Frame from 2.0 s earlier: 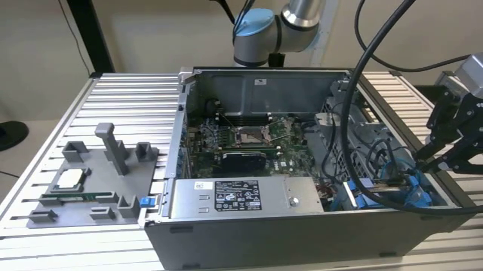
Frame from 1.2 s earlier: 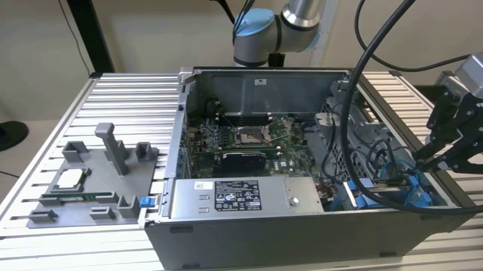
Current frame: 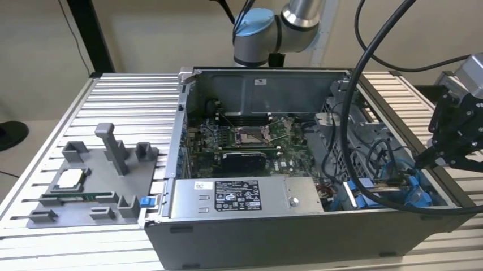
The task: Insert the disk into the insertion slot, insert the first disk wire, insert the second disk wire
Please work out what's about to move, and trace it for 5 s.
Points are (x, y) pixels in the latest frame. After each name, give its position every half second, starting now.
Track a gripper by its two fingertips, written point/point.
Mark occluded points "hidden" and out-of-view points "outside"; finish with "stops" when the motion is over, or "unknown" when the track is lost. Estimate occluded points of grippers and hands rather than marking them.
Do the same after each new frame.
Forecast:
gripper: (424, 162)/(424, 162) (424, 162)/(424, 162) (423, 160)/(423, 160) (415, 156)/(415, 156) (409, 151)/(409, 151) (399, 150)/(399, 150) (389, 151)/(389, 151) (387, 153)/(387, 153) (386, 155)/(386, 155) stops

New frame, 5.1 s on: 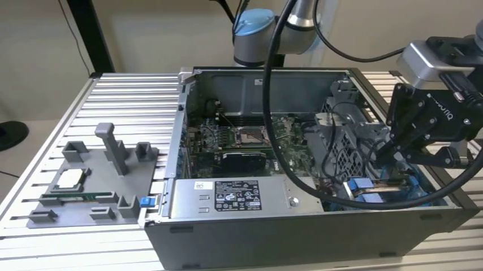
gripper: (385, 158)/(385, 158) (385, 160)/(385, 160) (384, 161)/(384, 161) (384, 161)/(384, 161) (384, 161)/(384, 161) (385, 162)/(385, 162) (386, 165)/(386, 165) (387, 168)/(387, 168) (388, 170)/(388, 170) stops

